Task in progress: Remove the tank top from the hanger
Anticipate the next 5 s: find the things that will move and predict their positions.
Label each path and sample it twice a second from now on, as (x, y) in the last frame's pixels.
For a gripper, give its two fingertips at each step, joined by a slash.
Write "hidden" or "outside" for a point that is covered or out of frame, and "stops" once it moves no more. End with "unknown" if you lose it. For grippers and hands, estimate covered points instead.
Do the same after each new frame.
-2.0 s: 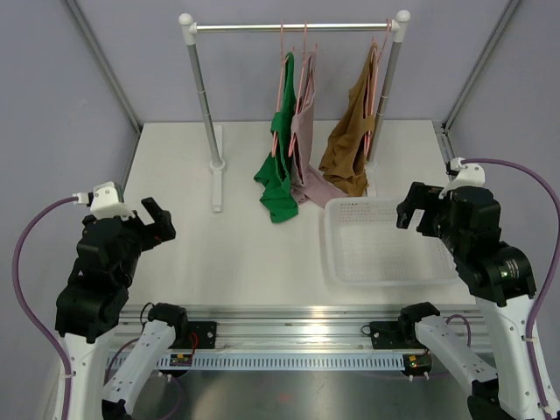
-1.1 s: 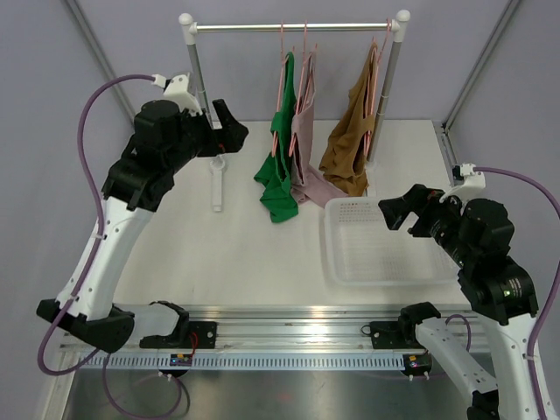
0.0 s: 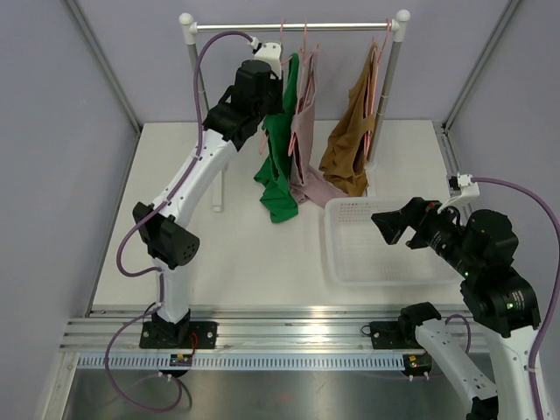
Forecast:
green tank top: (279, 149) (275, 140) (249, 157) (232, 219) (238, 249) (238, 249) (239, 249) (243, 244) (249, 239) (256, 255) (261, 270)
pink wire hanger: (278, 92) (264, 83) (225, 100) (206, 191) (222, 243) (222, 244) (222, 245) (229, 222) (231, 144) (220, 129) (213, 145)
robot's left gripper: (278, 94)/(278, 94) (263, 86)/(263, 86) (225, 107)/(226, 107) (209, 208)/(210, 208) (223, 248)/(224, 248) (226, 250)/(226, 250) (224, 251)/(224, 251) (226, 244)/(226, 244) (229, 163)/(229, 164) (220, 133)/(221, 133) (204, 164)/(205, 164)
robot's right gripper: (374, 214)/(401, 213) (370, 213)/(397, 211) (356, 211)/(378, 205) (289, 217)/(305, 209) (247, 227)/(269, 220) (250, 211)/(261, 207) (270, 204)/(270, 204) (291, 201)/(291, 201) (309, 208)/(309, 208) (293, 250)/(293, 250) (258, 268)/(279, 250)

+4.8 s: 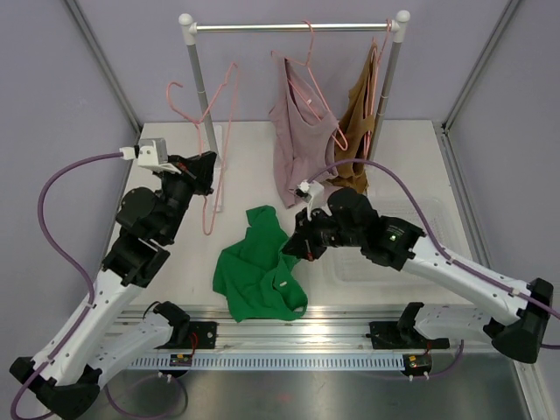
green tank top: (260, 270) (262, 270) (262, 270) (262, 270) (262, 270) (263, 272) (278, 244) (347, 212) (384, 250) (382, 248) (382, 245)
pink wire hanger: (213, 141) (215, 145) (227, 110) (239, 87) (241, 87) (246, 87) (241, 87) (245, 86) (239, 87) (240, 85) (244, 86)
robot's left gripper: (213, 152)/(213, 152) (219, 147)/(220, 147) (235, 88)/(236, 88) (237, 91)/(244, 91) (195, 101)/(231, 97) (164, 191)/(200, 186) (161, 222)/(196, 219) (162, 219)/(196, 217) (164, 219)/(198, 216) (176, 194)/(208, 193) (242, 123)/(275, 120)
robot's right gripper: (283, 250)/(284, 249) (263, 247)/(290, 232) (284, 247)/(311, 233) (281, 265)/(307, 252) (260, 264)/(285, 248) (262, 261)/(264, 260) (271, 226)/(271, 226) (366, 174)/(366, 174) (401, 222)/(401, 222) (374, 214)/(410, 218) (375, 208)/(410, 213)

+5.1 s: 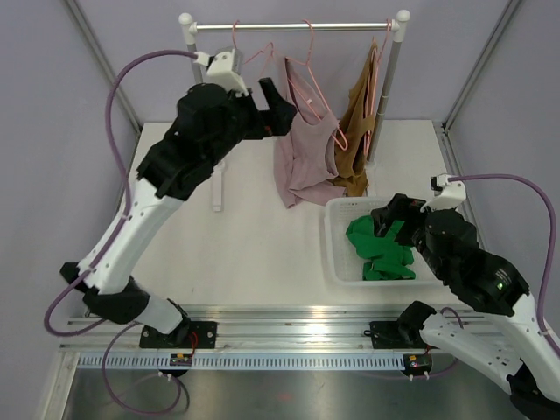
mauve tank top: (304, 140) (304, 140) (302, 143) (297, 142) (284, 180) (265, 231) (261, 245) (261, 246) (264, 244) (265, 245) (268, 250)
pink wire hanger: (311, 89) (311, 89) (305, 86) (290, 77) (269, 125) (247, 194) (240, 220) (240, 223) (242, 227) (240, 223) (263, 164)
robot's left gripper: (258, 111)/(293, 108) (298, 102)/(330, 101) (310, 93)/(311, 93) (294, 81)/(295, 81) (273, 113)/(274, 113) (235, 205)/(235, 205) (232, 228)/(232, 228) (234, 229)/(234, 230) (232, 233)/(232, 233) (228, 237)/(229, 237) (249, 188)/(249, 189)
robot's right gripper: (373, 211)/(407, 215) (364, 228)/(393, 228) (361, 234)/(388, 233) (353, 235)/(380, 233) (357, 234)/(384, 229) (297, 221)/(316, 212) (262, 206)/(282, 199) (272, 189)/(286, 185) (292, 183)/(292, 183) (306, 188)/(306, 188) (292, 225)/(292, 225)

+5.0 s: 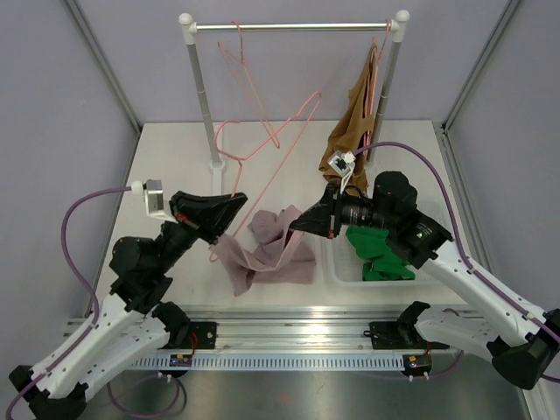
mauve tank top: (267, 250) (279, 257) (285, 271) (287, 273) (287, 273) (287, 273) (287, 273) (287, 273) (287, 274) (298, 237) (337, 220)
pink wire hanger: (260, 168) (288, 121) (253, 134) (208, 159) (213, 101) (222, 86) (229, 84) stops
robot's left gripper: (246, 194)/(246, 194) (288, 151)/(289, 151) (229, 157)/(229, 157) (212, 162)/(213, 162) (218, 110)/(218, 109) (225, 80)/(226, 80) (217, 100)/(238, 92) (159, 139)/(192, 126) (159, 199)/(193, 194) (150, 211)/(185, 205) (147, 212)/(183, 205)
robot's right gripper: (292, 223)/(292, 223) (291, 247)/(291, 247) (291, 260)/(292, 259) (276, 259)/(305, 248) (283, 257)/(311, 248) (286, 259)/(314, 250) (280, 262)/(308, 252) (272, 273)/(298, 258) (285, 276)/(285, 276) (296, 220)/(297, 220) (389, 196)/(390, 196)

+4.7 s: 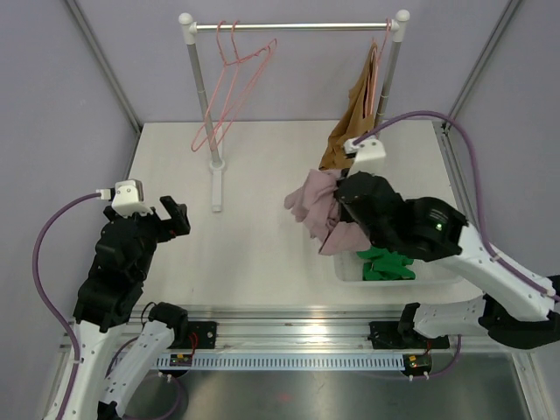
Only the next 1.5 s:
mauve tank top: (329, 213) (342, 224) (355, 236) (367, 247)
robot's left gripper: (148, 211)/(184, 205) (147, 212)/(183, 205) (145, 212)/(180, 205) (123, 219)/(159, 205)
robot's right gripper: (342, 192)/(342, 192) (383, 216)/(384, 216) (359, 245)/(360, 245) (361, 186)/(396, 193)

